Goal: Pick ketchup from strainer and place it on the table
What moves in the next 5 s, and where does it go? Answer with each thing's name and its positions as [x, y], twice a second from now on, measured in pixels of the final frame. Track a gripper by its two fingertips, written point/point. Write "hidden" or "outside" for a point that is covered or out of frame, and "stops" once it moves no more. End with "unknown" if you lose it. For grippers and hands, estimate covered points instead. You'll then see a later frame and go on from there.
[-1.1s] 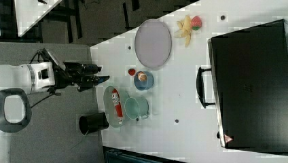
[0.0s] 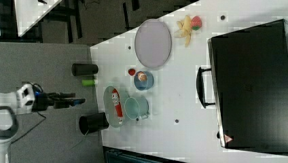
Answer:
red ketchup bottle: [118, 104] [118, 104] [118, 104] [118, 104] [116, 104] [114, 104] [95, 102] [91, 91] [109, 72] [130, 77] [151, 83]
black robot gripper: [85, 100]/[75, 95] [98, 103]/[90, 99] [112, 106]/[105, 103] [123, 108]/[117, 106] [122, 108]/[116, 106] [121, 107]/[115, 106] [103, 106]/[98, 104] [100, 96]/[95, 95] [118, 79]/[113, 77] [139, 84]/[134, 82] [159, 89]/[154, 87]

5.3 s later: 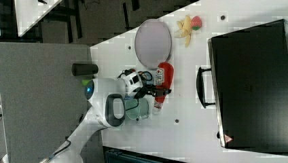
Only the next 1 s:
red ketchup bottle: [163, 86] [166, 89] [170, 92]
black robot gripper: [171, 91]/[166, 89] [161, 87]/[152, 82] [150, 82]/[138, 74]

